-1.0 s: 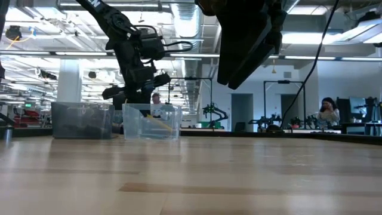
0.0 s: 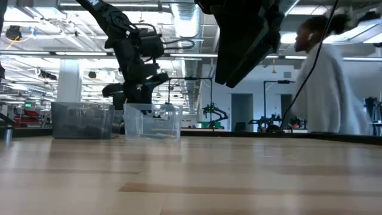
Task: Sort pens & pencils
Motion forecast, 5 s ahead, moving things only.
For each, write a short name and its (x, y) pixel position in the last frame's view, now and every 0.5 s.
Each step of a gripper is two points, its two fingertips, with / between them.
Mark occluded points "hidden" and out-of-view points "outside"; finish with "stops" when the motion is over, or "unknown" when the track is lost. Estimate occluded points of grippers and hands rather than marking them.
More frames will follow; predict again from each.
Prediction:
robot's left gripper: (148, 112)/(144, 113) (158, 56)/(157, 56) (136, 13)/(135, 12) (115, 40)/(115, 38) (106, 49)/(105, 48) (106, 58)/(105, 56) (106, 60)/(105, 59) stops
robot's right gripper: (221, 84)/(231, 88) (203, 86)/(211, 81) (204, 40)/(210, 43) (241, 43)/(242, 51) (268, 52)/(267, 61) (272, 51)/(271, 60) (274, 73)/(272, 80) (273, 58)/(273, 65) (281, 48)/(279, 57) (292, 46)/(289, 56) (294, 50)/(291, 60)

